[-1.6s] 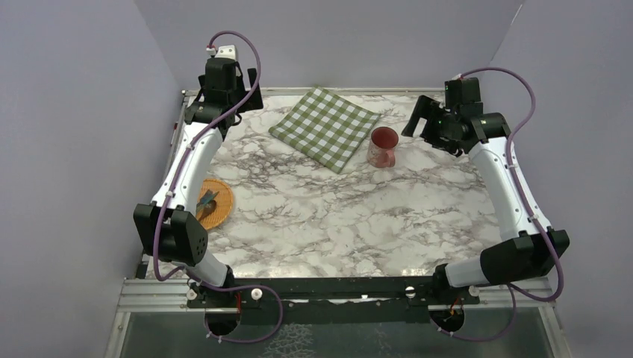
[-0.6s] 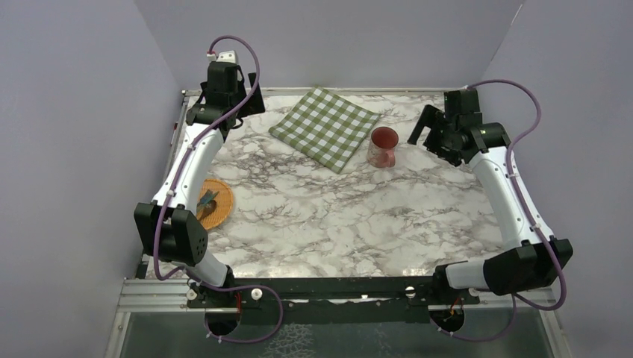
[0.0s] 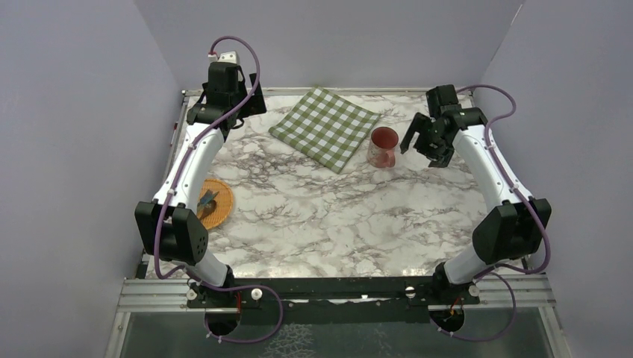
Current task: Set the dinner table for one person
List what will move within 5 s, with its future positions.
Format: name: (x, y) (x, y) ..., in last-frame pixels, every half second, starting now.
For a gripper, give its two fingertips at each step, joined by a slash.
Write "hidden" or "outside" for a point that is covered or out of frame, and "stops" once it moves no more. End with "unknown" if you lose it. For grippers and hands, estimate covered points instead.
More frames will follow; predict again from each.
pink mug: (383, 147) (383, 147) (383, 147) (383, 147) (383, 147) (382, 148) (381, 149) (394, 144) (409, 138) (420, 137) (432, 135)
robot's right gripper: (405, 151)/(430, 164) (400, 141)/(422, 150) (393, 127)/(420, 133) (395, 135)/(419, 138) (392, 144)/(411, 146) (391, 148)/(402, 149) (394, 148)/(396, 148) (407, 141)/(408, 141) (425, 136)/(427, 136) (443, 131)/(444, 132) (453, 133)/(455, 134)

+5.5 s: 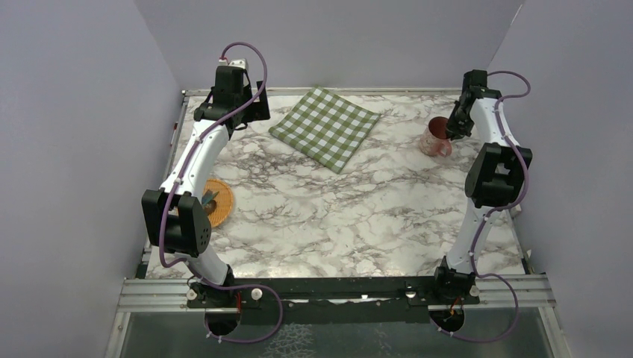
robot's left gripper: (234, 114)/(264, 111) (234, 114)/(264, 111) (235, 115)/(264, 111) (236, 116)/(265, 113) (250, 117)/(277, 114) (265, 123)/(290, 122) (267, 131)/(292, 129) (269, 132)/(293, 129) (259, 134)/(282, 128) (267, 131)/(287, 122) (269, 131)/(288, 122)
robot's right gripper: (450, 138)/(451, 139) (448, 137)/(450, 138) (442, 133)/(450, 136) (449, 124)/(460, 129) (425, 121)/(440, 129) (376, 129)/(387, 135) (339, 154)/(352, 160) (331, 168)/(346, 174) (332, 168)/(348, 174) (334, 173)/(349, 180) (327, 174)/(342, 181)

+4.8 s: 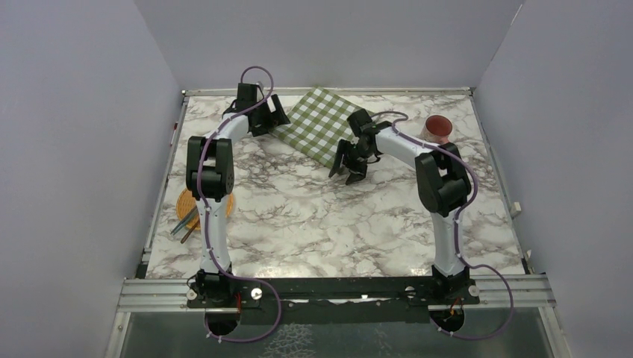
green checkered placemat: (325, 128) (325, 128) (325, 128) (325, 127) (327, 133) (331, 149) (336, 168) (338, 180) stops
robot's left gripper: (269, 131)/(289, 122) (270, 131)/(288, 122) (271, 132)/(287, 123) (277, 134)/(282, 132) (282, 144)/(284, 143) (290, 174)/(292, 173) (304, 199)/(305, 198) (295, 215)/(313, 206) (306, 180)/(318, 173) (324, 168)/(325, 168) (329, 167)/(331, 167)
robot's right gripper: (330, 176)/(345, 183) (328, 170)/(342, 176) (331, 167)/(341, 172) (335, 171)/(336, 171) (344, 175)/(344, 175) (360, 187)/(360, 187) (380, 209)/(380, 209) (385, 210)/(388, 211) (384, 199)/(384, 199) (377, 199)/(377, 199) (369, 206)/(369, 206)

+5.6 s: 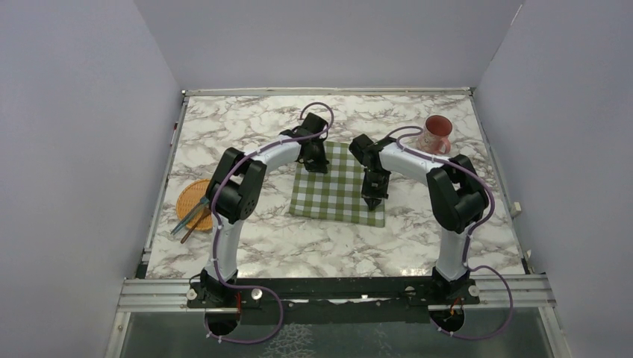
robot's left gripper: (324, 172)/(325, 171) (318, 178)/(318, 178) (318, 176)/(319, 176) (311, 171)/(314, 171) (306, 162)/(308, 162) (299, 167)/(302, 167) (292, 183)/(295, 183) (291, 184)/(294, 184) (290, 184)/(293, 184) (291, 178)/(293, 178) (301, 188)/(301, 188)
robot's right gripper: (373, 207)/(373, 207) (372, 205)/(372, 205) (376, 189)/(376, 189) (383, 181)/(383, 181) (390, 174)/(392, 174) (386, 167)/(390, 167) (384, 163)/(388, 163) (383, 160)/(386, 161) (382, 159)/(385, 159) (386, 149)/(389, 150) (368, 159)/(368, 159)

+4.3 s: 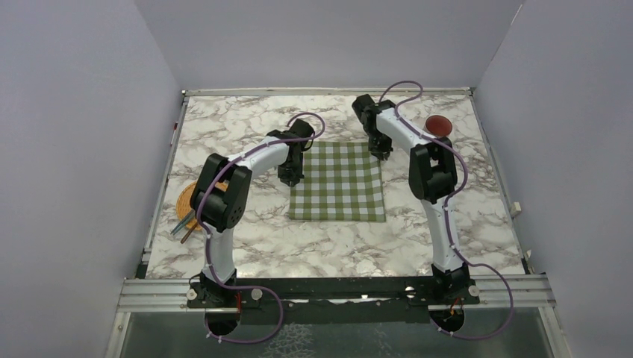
robot's left gripper: (290, 184)/(292, 184) (296, 177)/(298, 177) (309, 189)/(309, 189) (315, 204)/(315, 204) (328, 204)/(328, 204) (341, 211)/(341, 211) (339, 226)/(340, 226) (337, 230)/(337, 230) (319, 230)/(319, 230) (299, 235)/(300, 234) (297, 211)/(297, 211)
robot's right gripper: (385, 158)/(388, 158) (377, 147)/(377, 147) (365, 161)/(365, 161) (368, 165)/(368, 165) stops

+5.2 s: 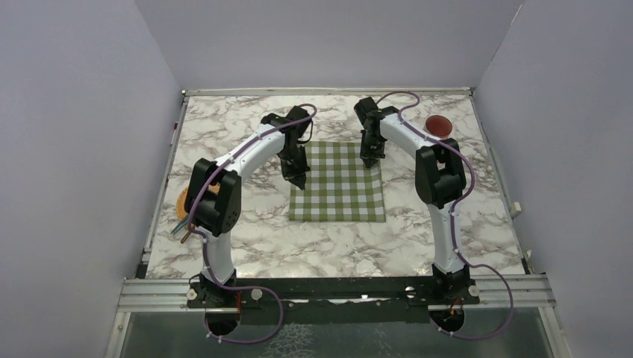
robot's left gripper: (304, 188)/(304, 188) (307, 177)/(307, 177) (309, 172)/(310, 172) stops
robot's right gripper: (370, 166)/(370, 166) (370, 166)/(370, 166) (370, 167)/(370, 167) (350, 173)/(350, 173) (341, 189)/(341, 189) (341, 199)/(341, 199) (353, 209)/(353, 209) (370, 217)/(370, 217) (384, 218)/(384, 218) (370, 184)/(370, 184) (359, 169)/(359, 169)

